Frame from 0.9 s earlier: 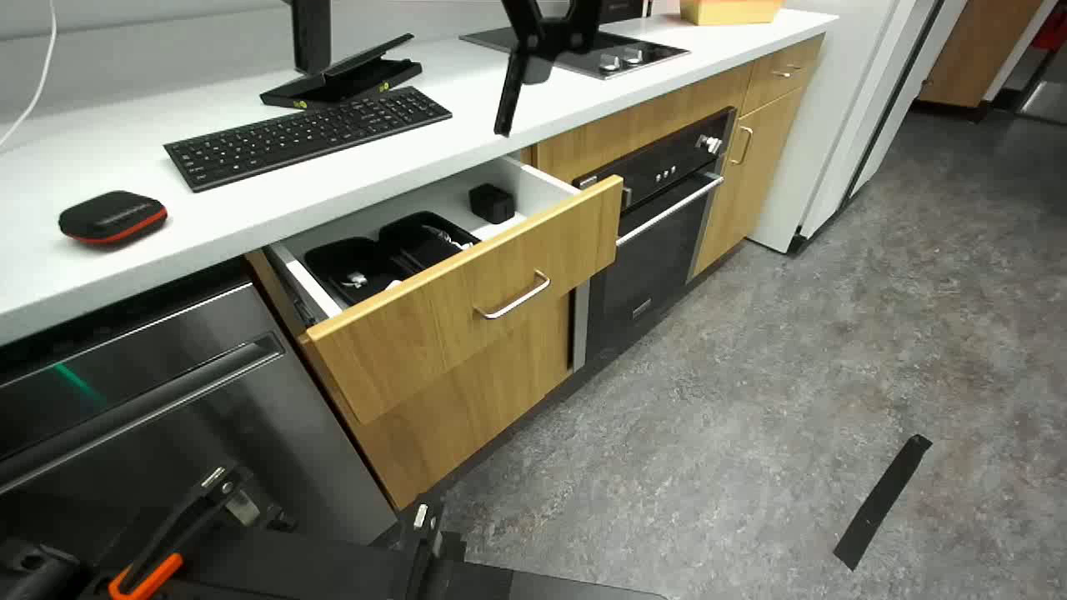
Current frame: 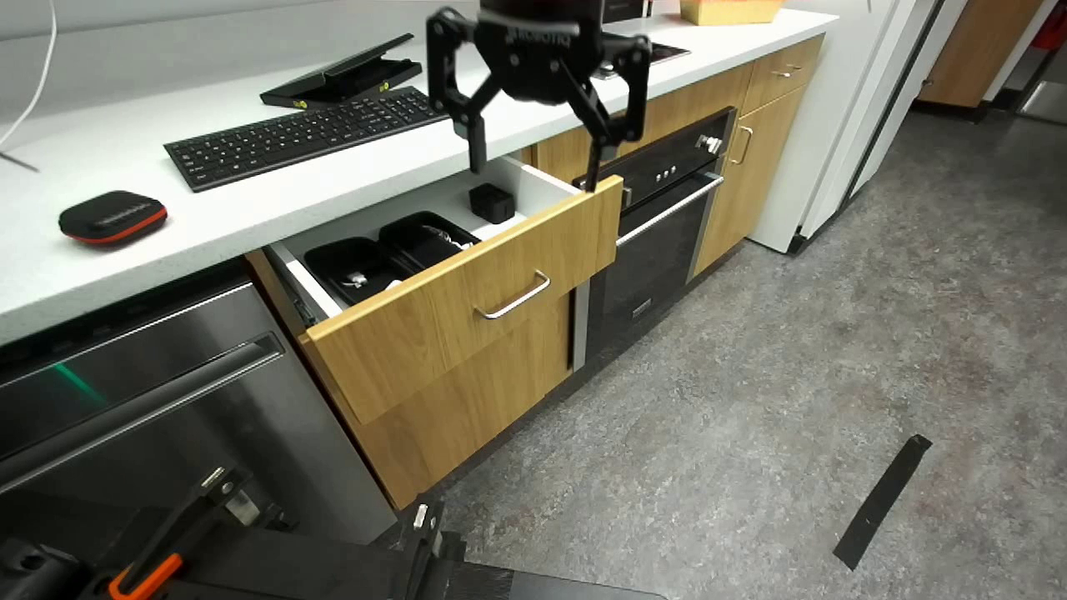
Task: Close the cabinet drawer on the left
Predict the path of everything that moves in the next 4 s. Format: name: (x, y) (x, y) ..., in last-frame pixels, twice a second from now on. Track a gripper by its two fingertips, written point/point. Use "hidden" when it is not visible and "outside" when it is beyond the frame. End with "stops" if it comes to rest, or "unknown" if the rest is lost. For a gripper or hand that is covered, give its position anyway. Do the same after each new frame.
wooden drawer with metal handle: (457, 277) (457, 277) (457, 277) (457, 277) (456, 277) (439, 268) (418, 257) (416, 255) (407, 250)
black two-finger gripper: (478, 170)/(589, 190) (539, 245)/(629, 265) (555, 251)/(642, 271) (588, 291)/(662, 313) (578, 285)/(641, 311) (545, 272)/(602, 295) (497, 253)/(550, 273) (493, 251)/(548, 273) (482, 242)/(533, 262)

